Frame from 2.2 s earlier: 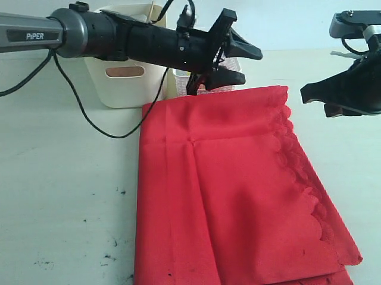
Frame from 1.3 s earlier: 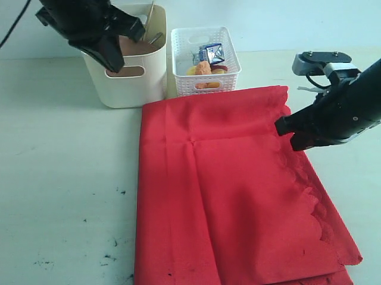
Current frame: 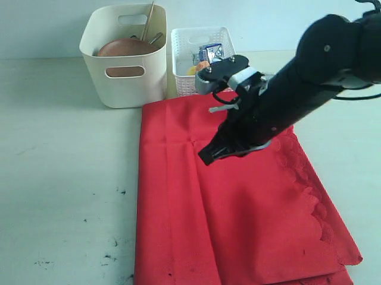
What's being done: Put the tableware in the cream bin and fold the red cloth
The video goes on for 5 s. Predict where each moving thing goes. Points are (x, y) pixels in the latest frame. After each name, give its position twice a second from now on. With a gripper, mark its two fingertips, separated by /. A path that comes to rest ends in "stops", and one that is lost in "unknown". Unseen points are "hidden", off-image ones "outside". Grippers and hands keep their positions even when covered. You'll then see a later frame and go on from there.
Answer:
red cloth: (233, 197) (233, 197) (233, 197) (270, 196) (306, 195) (335, 189) (335, 162) (325, 134) (312, 113) (304, 99) (304, 99)
right gripper: (208, 164)/(204, 159) (201, 151)/(197, 147) (216, 172)/(213, 170) (255, 173)/(251, 170) (293, 173)/(289, 171) (324, 169)/(320, 166) (326, 145)/(323, 142) (315, 121)/(312, 118) (302, 101)/(299, 99) (298, 75)/(295, 72) (310, 38)/(307, 35)

